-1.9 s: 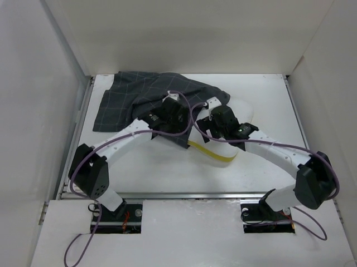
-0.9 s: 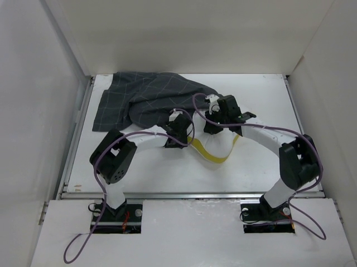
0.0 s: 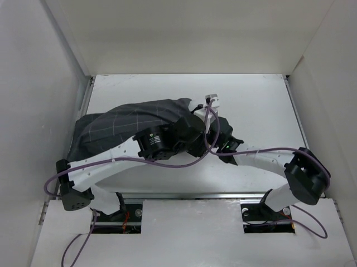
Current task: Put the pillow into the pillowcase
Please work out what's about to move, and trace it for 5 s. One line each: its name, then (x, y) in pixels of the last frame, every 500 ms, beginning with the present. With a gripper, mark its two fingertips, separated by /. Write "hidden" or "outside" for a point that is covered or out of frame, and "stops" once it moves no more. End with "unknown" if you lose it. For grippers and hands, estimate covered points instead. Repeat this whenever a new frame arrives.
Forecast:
white pillow with yellow edge: hidden (146, 140) (147, 140) (147, 140) (146, 134) (151, 127) hidden hidden hidden hidden hidden
dark grey checked pillowcase: (133, 130) (128, 141) (129, 142) (127, 142) (131, 135) (138, 125) (151, 124) (150, 127) (151, 127) (151, 127) (146, 123)
robot's left gripper: (208, 147)/(208, 147) (200, 145)/(220, 154) (169, 117)/(191, 117) (171, 119)/(171, 119) (187, 100)/(188, 100) (212, 96)/(213, 97) (216, 119)/(227, 125) (191, 137)/(212, 143) (192, 176)/(211, 180) (189, 172)/(200, 172) (197, 167)/(198, 168)
robot's right gripper: (178, 111)/(178, 111) (180, 119)/(193, 119) (210, 115)/(224, 120) (200, 122)/(212, 125) (189, 122)/(189, 122) (186, 106)/(186, 106) (206, 108)/(208, 110) (216, 118)/(226, 124) (222, 147)/(229, 150) (214, 155)/(222, 155) (196, 154)/(196, 154)

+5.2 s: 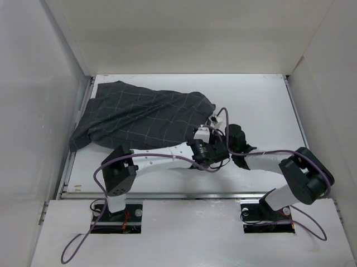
dark grey checked pillowcase: (144, 121) (143, 126) (156, 134) (161, 137) (161, 137) (161, 137) (165, 136) (175, 131) (185, 126) (188, 123) (189, 121)
robot's left gripper: (195, 163)/(196, 163) (218, 166)/(219, 167) (221, 160)/(243, 174) (207, 143)/(230, 156) (138, 119)/(160, 113) (121, 118)/(139, 108) (120, 122)/(138, 112) (120, 125)/(137, 115) (117, 127)/(134, 117) (123, 128)/(139, 118) (125, 124)/(141, 115)
robot's right gripper: (189, 146)/(189, 146) (170, 144)/(170, 144) (192, 140)/(202, 140) (224, 156)/(240, 164) (214, 140)/(232, 145) (221, 135)/(221, 135) (223, 117)/(230, 119) (213, 127)/(213, 127) (234, 108)/(234, 108) (241, 106)/(252, 107) (239, 117)/(247, 115)

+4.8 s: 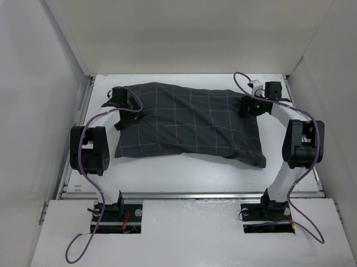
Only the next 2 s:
robot's left gripper: (125, 126)/(141, 117) (125, 121)/(140, 113) (126, 119)/(141, 110) (97, 92)/(116, 79) unknown
robot's right gripper: (239, 115)/(249, 112) (248, 116)/(248, 116) (259, 108)/(269, 108) (273, 75)/(294, 78) unknown

